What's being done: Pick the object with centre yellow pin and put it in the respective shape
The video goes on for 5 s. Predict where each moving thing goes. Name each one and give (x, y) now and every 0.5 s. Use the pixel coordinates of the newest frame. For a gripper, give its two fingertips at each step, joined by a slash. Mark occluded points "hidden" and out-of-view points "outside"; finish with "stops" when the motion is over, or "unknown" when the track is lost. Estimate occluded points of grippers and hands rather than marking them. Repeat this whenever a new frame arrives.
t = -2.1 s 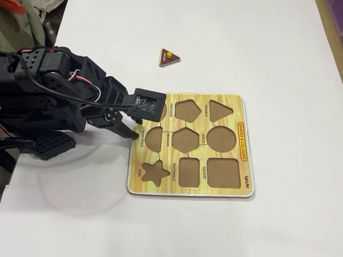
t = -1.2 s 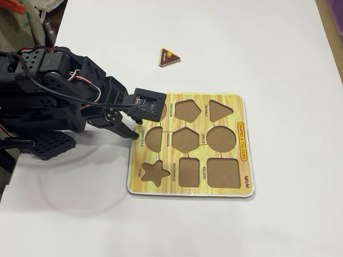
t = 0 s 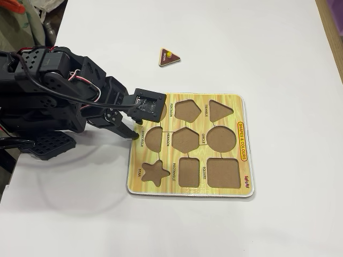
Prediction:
brown triangle piece with yellow pin: (169, 58) (169, 58) hidden (169, 58) (169, 58) (168, 59) (168, 59) (168, 59) (168, 59) (169, 60) (180, 61)
gripper: (138, 129)/(134, 139) (153, 116)/(149, 126) (175, 81)/(173, 91) (169, 51)/(168, 60) (169, 50)/(168, 58) (168, 58)/(167, 65) (167, 59)/(167, 67) (168, 57)/(167, 65) (168, 57)/(167, 64) (168, 57)/(168, 60) (179, 55)/(179, 58)

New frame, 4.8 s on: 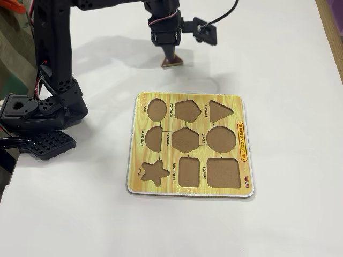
brown triangle piece with yellow pin: (171, 60) (193, 64) (206, 83) (210, 102) (216, 107) (227, 102) (225, 105) (223, 108) stops
gripper: (171, 57)/(171, 60) (192, 61)/(191, 65) (204, 79)/(204, 83) (210, 100)/(211, 104) (204, 108)/(206, 112) (226, 96)/(229, 98) (222, 101)/(225, 104) (217, 105)/(219, 108) (215, 115)/(217, 119) (199, 114)/(201, 118) (190, 104)/(190, 108)

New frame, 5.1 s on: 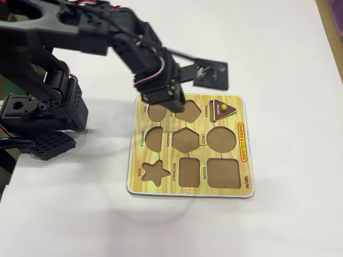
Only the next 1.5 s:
gripper: (185, 106)/(185, 110) (166, 111)/(165, 116) (157, 119)/(157, 124) (144, 127)/(143, 131)

